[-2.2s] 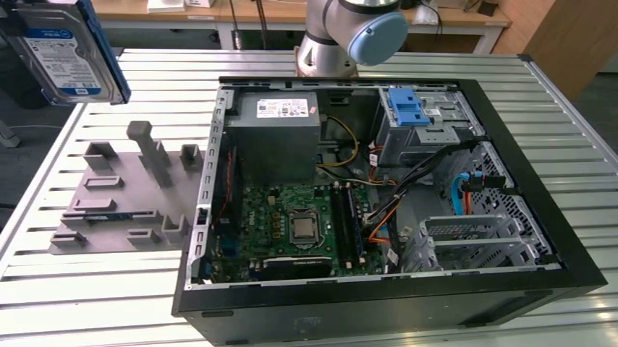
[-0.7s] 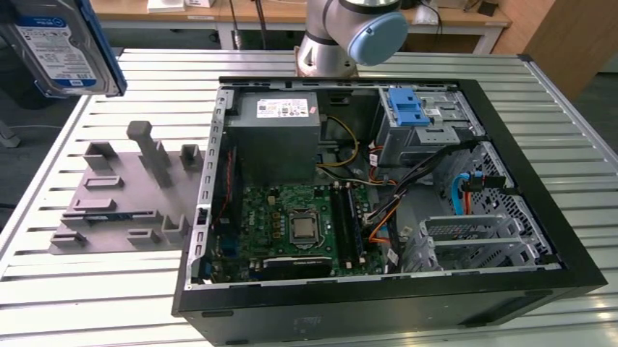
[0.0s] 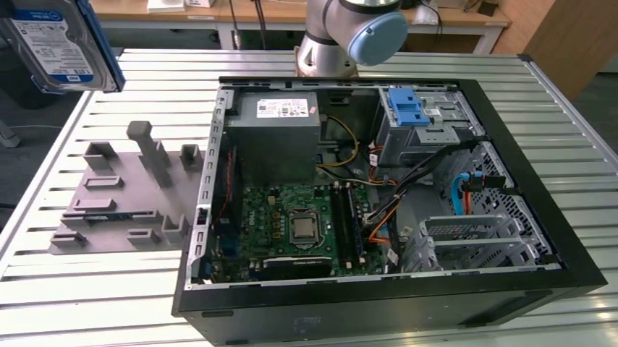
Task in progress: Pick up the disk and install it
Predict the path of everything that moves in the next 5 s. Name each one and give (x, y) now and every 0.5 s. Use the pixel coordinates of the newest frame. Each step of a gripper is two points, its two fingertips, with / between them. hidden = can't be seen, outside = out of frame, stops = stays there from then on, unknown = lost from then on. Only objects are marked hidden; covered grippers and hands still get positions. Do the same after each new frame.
hard disk in blue caddy: (57, 38) (55, 34) (52, 31) (50, 27) (48, 24) (47, 23) (47, 23) (49, 23) (51, 23) stops
gripper: (22, 8)/(11, 18) (19, 3)/(7, 13) outside/(4, 8) outside/(0, 3) outside outside outside outside outside stops

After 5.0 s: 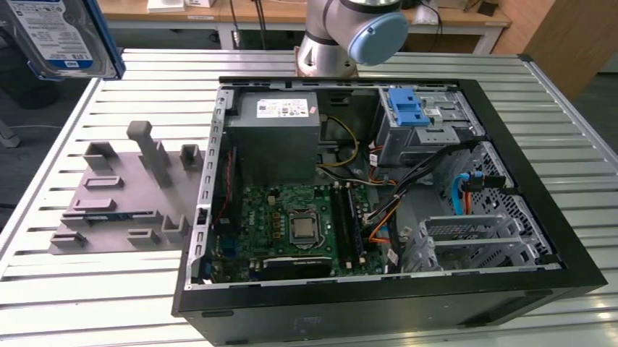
hard disk in blue caddy: (55, 23) (57, 23) (58, 23) (60, 23) (62, 23) (63, 23) (65, 23) (66, 23) stops

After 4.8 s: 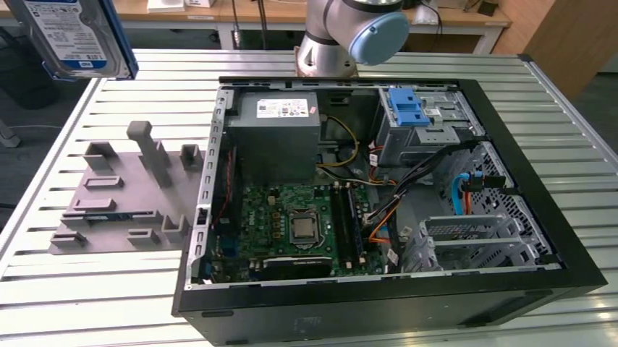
hard disk in blue caddy: (71, 23) (72, 23) (74, 23) (75, 23) (77, 23) (78, 23) (80, 23) (82, 23) (84, 23) (87, 23) (91, 23)
gripper: outside outside outside outside outside outside outside outside outside outside outside/(46, 0)

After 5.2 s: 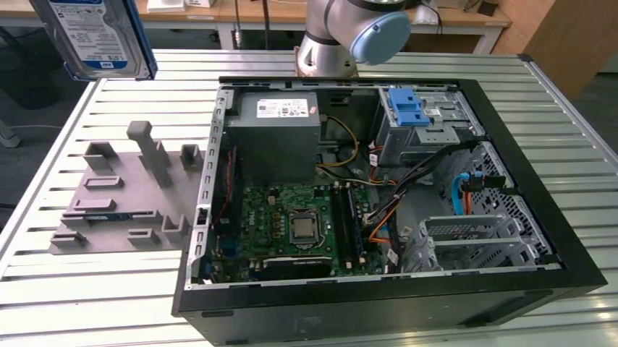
hard disk in blue caddy: (93, 23) (98, 23) (102, 23) (108, 23) (110, 25) (112, 27) (115, 29) (120, 31) (124, 34) (129, 37) (134, 39)
gripper: outside/(48, 0) outside/(54, 0) outside/(60, 1) outside/(67, 1) outside/(68, 2) outside/(68, 5) outside/(73, 7) outside/(78, 9) (91, 1)/(82, 12) (96, 3)/(87, 14) (101, 5)/(92, 16)

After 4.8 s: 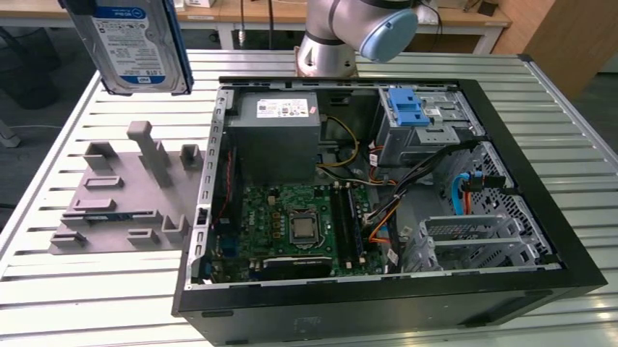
hard disk in blue caddy: (132, 39) (138, 40) (143, 41) (147, 41) (151, 41) (155, 41) (158, 41) (162, 41) (166, 41) (172, 42) (176, 42)
gripper: (99, 4)/(90, 15) (104, 5)/(96, 17) (110, 7)/(101, 18) (115, 7)/(107, 19) (119, 8)/(112, 19) (123, 8)/(116, 19) (127, 8)/(120, 19) (131, 8)/(124, 20) (135, 9)/(129, 20) (141, 9)/(135, 20) (146, 9)/(140, 20)

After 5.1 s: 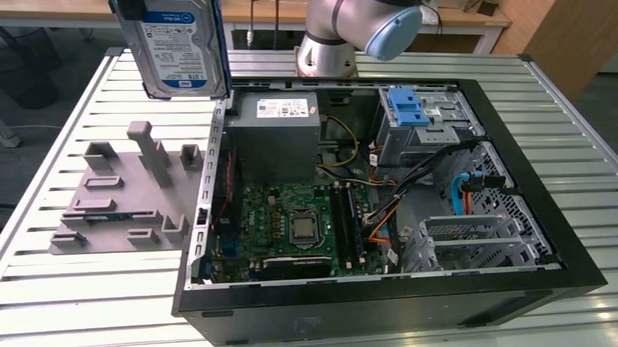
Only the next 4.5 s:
hard disk in blue caddy: (177, 42) (181, 42) (185, 42) (190, 42) (194, 42) (198, 42) (202, 42) (205, 42) (209, 42) (213, 42)
gripper: (147, 9)/(141, 20) (152, 9)/(146, 20) (156, 9)/(150, 20) (161, 9)/(155, 21) (165, 9)/(160, 21) (170, 10)/(165, 21) (174, 10)/(169, 21) (178, 10)/(173, 21) (182, 10)/(177, 21) (185, 10)/(181, 21)

